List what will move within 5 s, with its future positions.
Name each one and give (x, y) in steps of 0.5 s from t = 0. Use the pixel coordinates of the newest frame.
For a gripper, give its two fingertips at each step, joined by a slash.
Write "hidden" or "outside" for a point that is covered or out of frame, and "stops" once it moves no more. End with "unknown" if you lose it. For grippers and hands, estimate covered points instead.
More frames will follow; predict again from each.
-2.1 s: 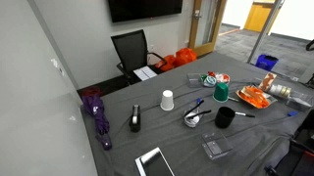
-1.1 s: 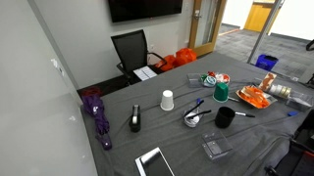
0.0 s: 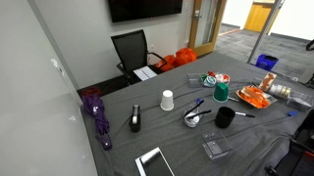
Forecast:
gripper: outside/(312, 86) outside/(312, 86) outside/(303, 87) (293, 91)/(282, 94) (283, 93)/(271, 95) (273, 96)/(258, 95) (247, 95)/(228, 87) (227, 96)/(211, 85) (223, 98)/(208, 86) (222, 99)/(207, 87) (220, 108)/(207, 96)

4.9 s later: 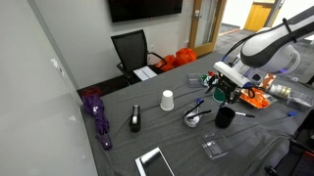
black eyeglasses: (195, 112) (195, 112) (195, 112) (195, 112) (195, 112) (194, 112) (196, 107) (196, 95) (192, 84) (188, 83) (187, 89)
gripper: (221, 106)/(208, 94) (215, 114)/(205, 102) (211, 117)/(203, 106) (208, 119)/(203, 110) (206, 115)/(204, 113) (205, 111)/(205, 110) (209, 107)/(208, 107) (209, 95)/(208, 95) (204, 85)/(204, 85) (196, 85)/(196, 85) (192, 84)/(192, 84)

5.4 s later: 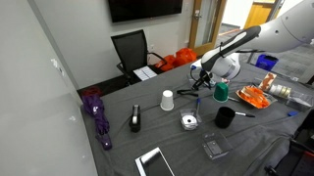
clear plastic container: (190, 119) (190, 119) (190, 119) (190, 119) (190, 119) (190, 119) (190, 118) (188, 117) (188, 117) (186, 111) (178, 98)
white spool of cord: (189, 122) (189, 122) (189, 122) (189, 122) (189, 122) (189, 122) (189, 121) (188, 120) (188, 119) (185, 113) (177, 98)
gripper: (192, 90)/(193, 90) (188, 92)/(191, 87) (191, 98)/(191, 89) (196, 108)/(192, 98) (197, 109)/(192, 99) (197, 111)/(192, 101) (193, 111)/(190, 106) (191, 110)/(191, 109) (190, 109)/(190, 108) (191, 104)/(190, 104) (182, 88)/(182, 87)

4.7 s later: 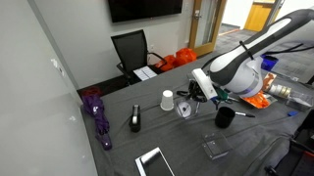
clear plastic container: (185, 108) (177, 90) (185, 88) (195, 99) (198, 104) (197, 108) (196, 113) (202, 105) (209, 95) (208, 98) (206, 105)
white spool of cord: (184, 110) (176, 90) (183, 88) (193, 100) (195, 104) (194, 108) (192, 113) (198, 104) (205, 94) (204, 97) (202, 104)
gripper: (188, 99)/(187, 98) (177, 77)/(176, 76) (188, 76)/(188, 75) (199, 92)/(198, 92) (200, 93)/(200, 92) (199, 98)/(199, 97) (198, 103)/(198, 102) (207, 85)/(207, 84) (215, 77)/(215, 75) (211, 93)/(212, 92) (209, 96)/(209, 95)

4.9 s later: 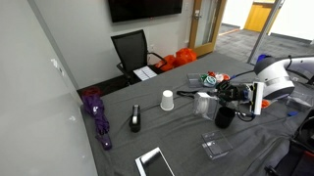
clear plastic container: (206, 106) (207, 102) (209, 99) (207, 94) (204, 87) (201, 83) (202, 80) (196, 77) (193, 74) (191, 71) (190, 68)
white spool of cord: (202, 105) (203, 101) (206, 98) (207, 93) (205, 89) (203, 85) (204, 82) (197, 78) (194, 76) (192, 73) (191, 70)
gripper: (209, 96)/(209, 95) (210, 92)/(210, 91) (212, 89)/(212, 88) (212, 85)/(212, 84) (209, 81)/(209, 80) (207, 78)/(208, 77) (209, 75)/(210, 74) (201, 74)/(202, 73) (198, 73)/(198, 72) (196, 70)/(197, 69) (198, 66)/(199, 65)

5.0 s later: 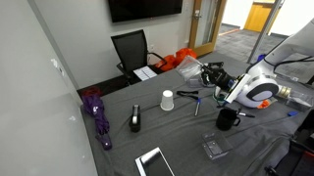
clear plastic container: (190, 68) (192, 67) (194, 66) (195, 65) (186, 76) (192, 82) (204, 93) (203, 132) (205, 160) (211, 168) (217, 169)
white spool of cord: (191, 70) (190, 91) (190, 111) (187, 132) (169, 147) stops
gripper: (198, 66)/(199, 65) (203, 64)/(203, 63) (209, 61)/(210, 60) (204, 64)/(205, 63) (193, 72)/(193, 71) (199, 75)/(199, 74) (211, 84)/(210, 83) (204, 116)/(204, 115) (205, 150)/(204, 149) (208, 151)/(208, 150) (219, 156)/(218, 155)

